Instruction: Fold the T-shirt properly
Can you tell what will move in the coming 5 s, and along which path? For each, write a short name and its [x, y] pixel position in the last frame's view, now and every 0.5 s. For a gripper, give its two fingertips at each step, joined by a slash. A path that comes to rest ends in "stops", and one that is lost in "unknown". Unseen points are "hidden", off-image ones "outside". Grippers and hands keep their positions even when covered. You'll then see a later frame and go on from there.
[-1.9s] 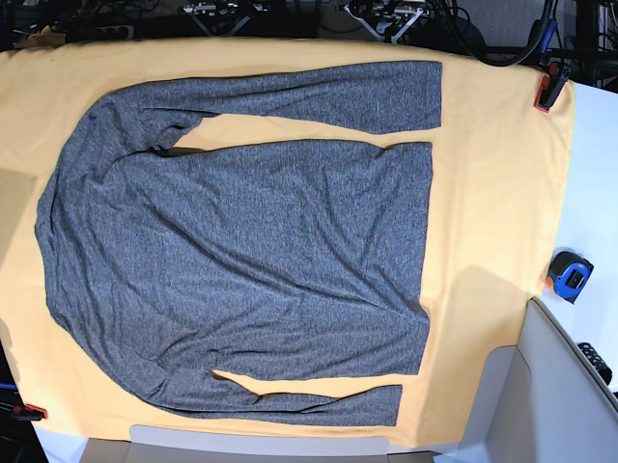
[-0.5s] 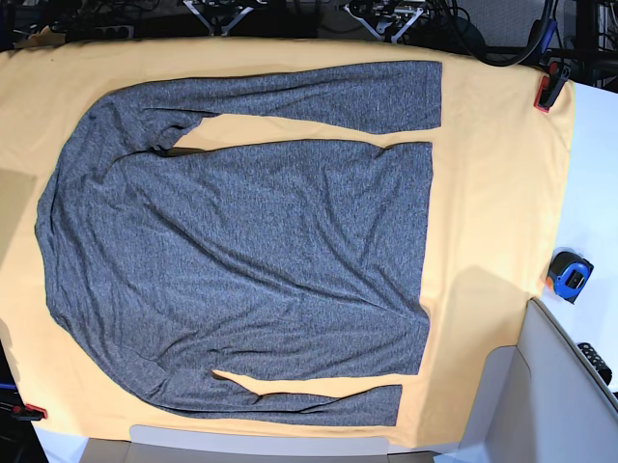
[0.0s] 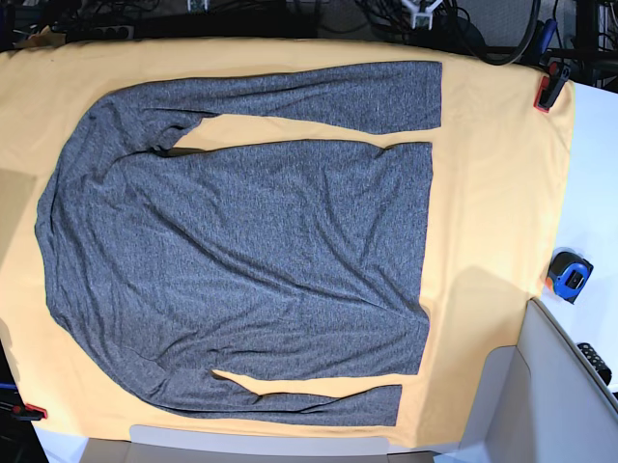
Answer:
robot's left gripper: outside outside [423, 25]/[421, 24] [418, 42]/[404, 34] [428, 71]/[414, 62] [426, 76]/[412, 67] [442, 87]/[425, 82] [472, 80]/[458, 80] [428, 68]/[415, 66] [409, 57]/[408, 57] [402, 83]/[401, 83]
robot's right gripper: outside outside [161, 35]/[160, 35] [173, 79]/[158, 75] [115, 100]/[111, 85] [124, 109]/[123, 94] [142, 100]/[141, 100] [141, 101]/[141, 101] [141, 101]/[141, 101] [142, 98]/[141, 98] [138, 105]/[137, 104]

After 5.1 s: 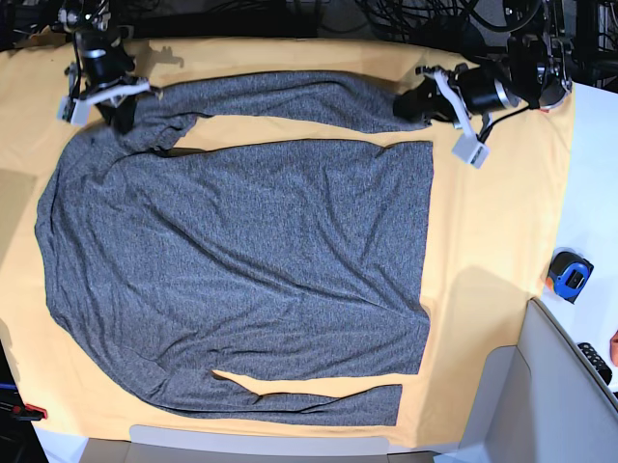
grey long-sleeved T-shirt: [236, 248] [235, 259] [235, 269] [235, 276] stops
robot's left gripper: [401, 98]/[400, 97] [400, 176]/[399, 176] [407, 176]/[407, 175] [420, 168]/[407, 164] [420, 166]/[406, 163] [420, 166]/[406, 162] [419, 159]/[406, 156] [419, 159]/[406, 156] [433, 163]/[420, 160] [435, 148]/[421, 147] [439, 144]/[424, 142]
robot's right gripper: [134, 120]/[133, 119] [118, 200]/[117, 200] [119, 202]/[118, 202] [140, 190]/[112, 184] [65, 167]/[36, 149] [65, 190]/[49, 166] [71, 181]/[65, 155] [80, 208]/[75, 182] [92, 198]/[92, 197] stops

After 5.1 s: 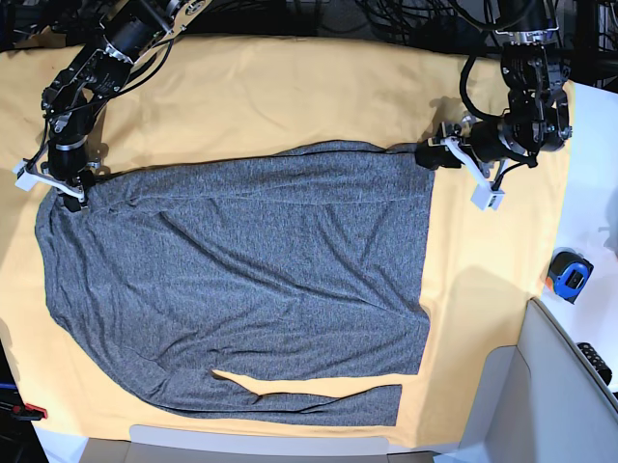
grey long-sleeved T-shirt: [234, 276] [234, 276] [235, 282] [236, 292] [237, 303] [238, 306] stops
robot's left gripper: [433, 144]/[418, 143] [399, 143]/[398, 143] [396, 157]/[394, 156] [398, 230]/[397, 230] [414, 249]/[413, 249] [435, 253]/[433, 253] [439, 240]/[426, 242] [438, 238]/[425, 240] stops
robot's right gripper: [92, 198]/[91, 196] [92, 195]/[92, 194] [86, 181]/[85, 180] [104, 236]/[103, 235] [88, 256]/[88, 255] [79, 255]/[78, 254] [96, 268]/[82, 243] [61, 283]/[49, 247] [75, 251]/[68, 217] [66, 245]/[72, 209] [76, 259]/[80, 234]

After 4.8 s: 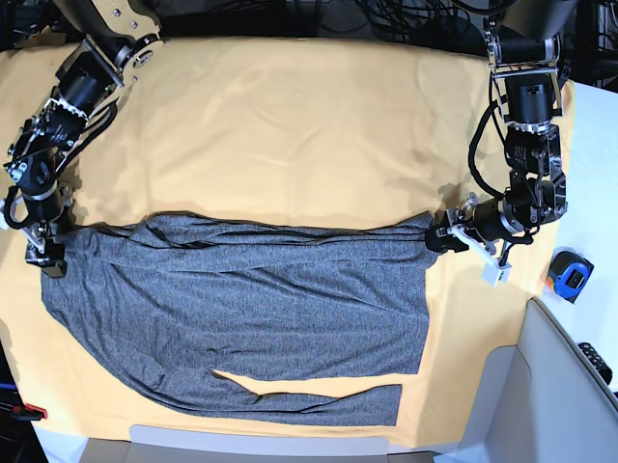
grey long-sleeved T-shirt: [238, 310] [238, 310] [238, 311] [239, 299] [239, 287] [245, 240] [246, 214] [244, 202] [243, 190] [242, 188] [259, 180]
robot's left gripper: [437, 237]/[424, 239] [443, 233]/[430, 234] [418, 233]/[405, 235] [405, 229]/[404, 229] [433, 185]/[431, 185] [462, 128]/[460, 128] [462, 106]/[461, 106] [459, 78]/[457, 78] [453, 68]/[451, 68] [455, 68]/[449, 68] [527, 76]/[520, 76]
robot's right gripper: [71, 266]/[77, 229] [80, 246]/[80, 243] [80, 246]/[80, 243] [81, 237]/[81, 234] [74, 201]/[75, 198] [69, 134]/[69, 131] [69, 101]/[68, 99] [60, 86]/[60, 83] [62, 80]/[62, 78] [73, 95]/[71, 75] [42, 13]/outside

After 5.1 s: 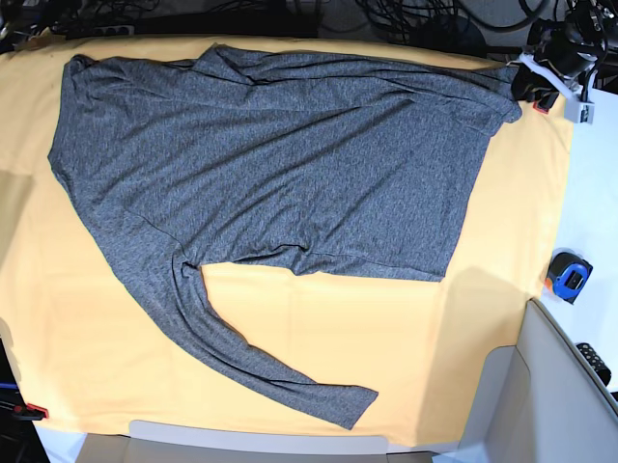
robot's left gripper: [522, 87]/[515, 86] [520, 85]/[512, 84] [516, 214]/[508, 211] [473, 261]/[468, 261] [443, 257]/[438, 258] [430, 261]/[425, 261] [436, 264]/[415, 264] [457, 265]/[438, 271] [442, 265]/[424, 271] [431, 265]/[413, 272] [431, 269]/[414, 277]
robot's right gripper: [24, 27]/outside [2, 90]/outside [46, 204]/[13, 191] [135, 299]/[103, 301] [160, 269]/[129, 272] [159, 266]/[129, 268] [159, 265]/[130, 267] [160, 263]/[130, 264] [167, 265]/[138, 266] [173, 264]/[144, 265] [174, 263]/[145, 263]

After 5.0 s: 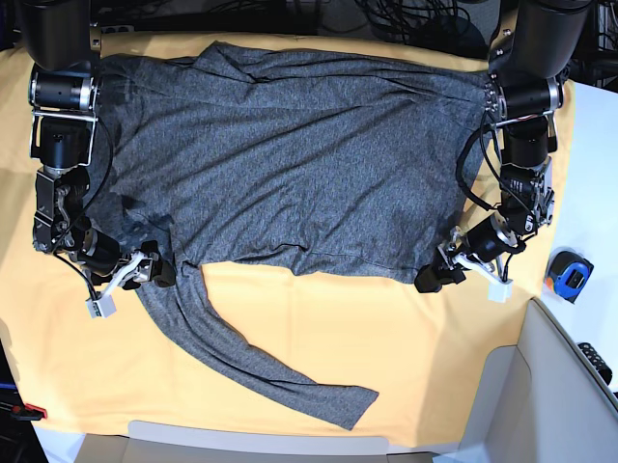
robot's left gripper: [431, 269]/[414, 277] [432, 267]/[415, 275] [427, 267]/[418, 271] [421, 263]/[418, 264] [418, 262]/[417, 262] [413, 257]/[412, 257] stops
robot's right gripper: [174, 263]/[145, 263] [174, 263]/[145, 263] [174, 263]/[145, 263] [178, 263]/[149, 264] [171, 261]/[142, 262] [142, 254]/[114, 251] [132, 247]/[105, 243] [136, 247]/[110, 241] [162, 250]/[135, 246] [157, 240]/[147, 239] [163, 235]/[161, 235]

